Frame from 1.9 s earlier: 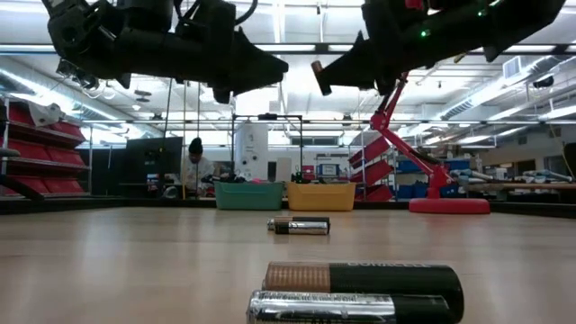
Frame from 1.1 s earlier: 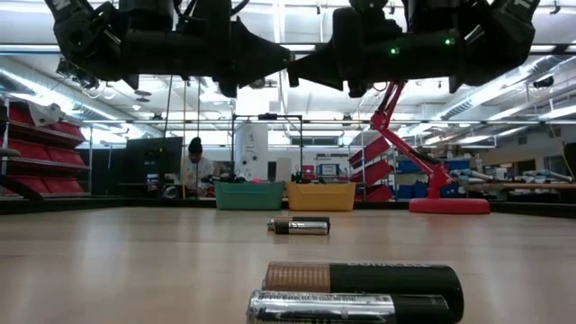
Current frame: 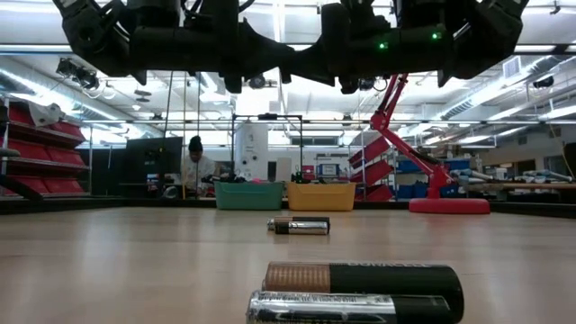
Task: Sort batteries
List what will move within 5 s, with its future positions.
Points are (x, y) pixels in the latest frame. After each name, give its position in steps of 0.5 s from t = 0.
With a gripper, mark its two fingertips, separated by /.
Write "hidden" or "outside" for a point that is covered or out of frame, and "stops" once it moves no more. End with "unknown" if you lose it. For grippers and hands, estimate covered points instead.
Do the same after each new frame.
copper and black battery: (284, 66) (278, 86) (250, 127) (245, 151) hidden hidden hidden hidden hidden hidden hidden
robot's left gripper: (293, 57)/(294, 54) (285, 78)/(288, 75) (254, 122)/(257, 122) (250, 157)/(255, 156) (260, 140)/(266, 134) (291, 66)/(289, 54) (306, 62)/(304, 51) (307, 61)/(306, 50) (305, 65)/(307, 58) (305, 70)/(307, 63) (305, 73)/(307, 66)
robot's right gripper: (280, 63)/(282, 65) (293, 93)/(302, 97) (293, 118)/(303, 125) (298, 128)/(308, 134) (347, 185)/(351, 185) (530, 204)/(517, 204) outside outside outside outside outside

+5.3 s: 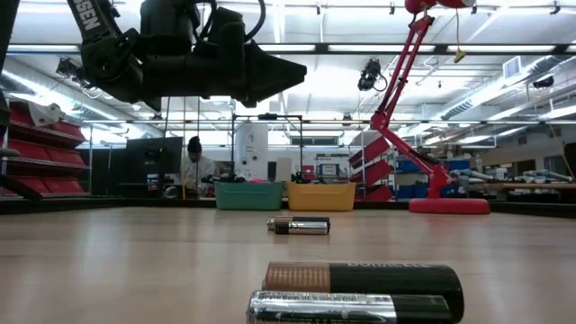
copper and black battery: hidden hidden hidden (316, 49) (305, 57) (302, 69) (280, 111) (258, 154) hidden hidden hidden
robot's left gripper: (305, 77)/(307, 70) (306, 74)/(308, 62) (307, 73)/(308, 60) (307, 78)/(311, 62) (323, 73)/(326, 62) (320, 84)/(322, 81) (295, 136)/(297, 134) (263, 164)/(265, 163) (246, 174)/(253, 173) (259, 175)/(266, 170) (268, 187)/(265, 187)
robot's right gripper: outside (554, 151)/(552, 152) (358, 65)/(359, 67) (310, 47)/(311, 50) (300, 51)/(301, 53) (303, 61)/(305, 65) (309, 79)/(319, 87) (313, 87)/(323, 97) (313, 87)/(323, 97) (318, 112)/(322, 122) (331, 214)/(324, 212)

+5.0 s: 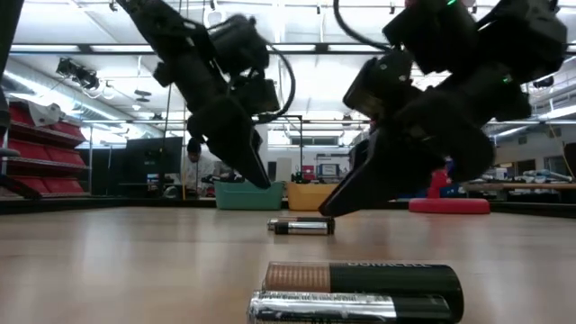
copper and black battery: (306, 225) (306, 228) (305, 230) (304, 231) (300, 228) (296, 223) (295, 207) (294, 191) (278, 160) (261, 159) hidden
robot's left gripper: (268, 187)/(265, 187) (265, 205)/(260, 209) (262, 235)/(247, 242) (273, 240)/(265, 247) (276, 236)/(272, 242) (285, 228)/(281, 236) (288, 229)/(287, 232) (296, 208)/(296, 209) (282, 138)/(283, 138) (260, 159)/(263, 160) (249, 195)/(252, 196)
robot's right gripper: (331, 214)/(324, 212) (345, 219)/(336, 218) (372, 218)/(357, 211) (389, 241)/(366, 230) (355, 249)/(346, 232) (339, 245)/(332, 229) (331, 242)/(326, 229) (333, 185)/(333, 187) (365, 206)/(365, 201) (363, 220)/(366, 215) (324, 187)/(327, 188)

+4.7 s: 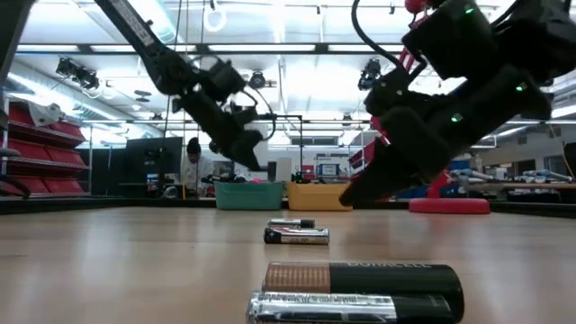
silver and black battery: (291, 224) (291, 224) (291, 224) (291, 224) (291, 223) (291, 212) (298, 185) hidden hidden hidden hidden
robot's left gripper: (257, 169)/(259, 169) (247, 192)/(253, 194) (257, 159)/(266, 160) (263, 128)/(268, 123) (261, 128)/(265, 122) (253, 140)/(258, 138) (229, 170)/(234, 166) (227, 168)/(226, 165) (244, 188)/(237, 189) (254, 212)/(240, 219) (243, 214)/(223, 221)
robot's right gripper: (343, 204)/(348, 204) (322, 186)/(324, 188) (305, 196)/(304, 197) (298, 215)/(295, 214) (301, 233)/(301, 231) (297, 223)/(297, 223) (297, 180)/(297, 179) (318, 176)/(319, 175) (326, 171)/(329, 171) (319, 170)/(326, 171) (278, 154)/(284, 157)

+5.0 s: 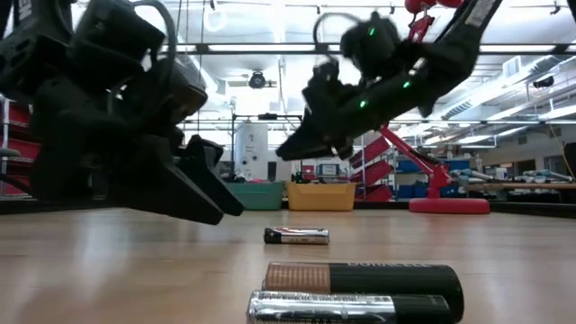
silver and black battery: (296, 236) (296, 236) (296, 236) (296, 236) (295, 236) (293, 236) (289, 203) (288, 176) (295, 158) (299, 158) (305, 165)
robot's left gripper: (243, 214)/(223, 221) (264, 174)/(246, 179) (276, 226)/(263, 240) (272, 232)/(260, 245) (271, 233)/(260, 246) (270, 233)/(262, 244) (273, 230)/(266, 239) (273, 229)/(271, 232) (269, 189)/(274, 176) (248, 207)/(251, 196) (248, 195)/(258, 187)
robot's right gripper: (278, 154)/(284, 157) (293, 119)/(292, 127) (334, 123)/(326, 137) (301, 251)/(304, 241) (312, 263)/(312, 261) (305, 248)/(305, 247) (288, 197)/(288, 197) (290, 183)/(291, 183) (298, 151)/(300, 151) (294, 156)/(295, 156) (317, 170)/(319, 169)

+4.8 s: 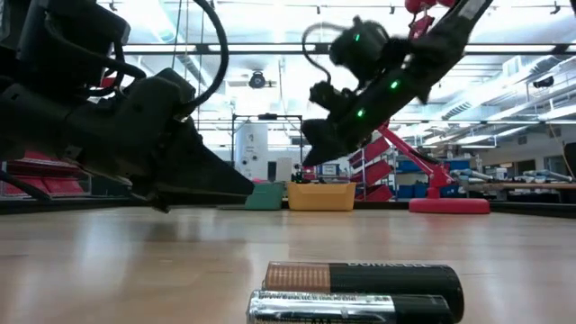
copper and black battery: hidden hidden hidden hidden hidden hidden hidden hidden (72, 170) (185, 181) (244, 178)
robot's left gripper: (248, 201)/(255, 191) (255, 189)/(264, 180) (184, 134)/(164, 126) outside outside outside outside outside (47, 182)/(43, 185) (175, 185)/(175, 188) (235, 183)/(237, 185)
robot's right gripper: (304, 165)/(306, 164) (327, 171)/(333, 170) (297, 158)/(305, 161) (286, 118)/(291, 123) (320, 145)/(323, 149) (327, 140)/(329, 145) (329, 145)/(330, 149) (331, 148)/(332, 153) (331, 148)/(332, 153) (328, 140)/(329, 145) (329, 140)/(329, 145)

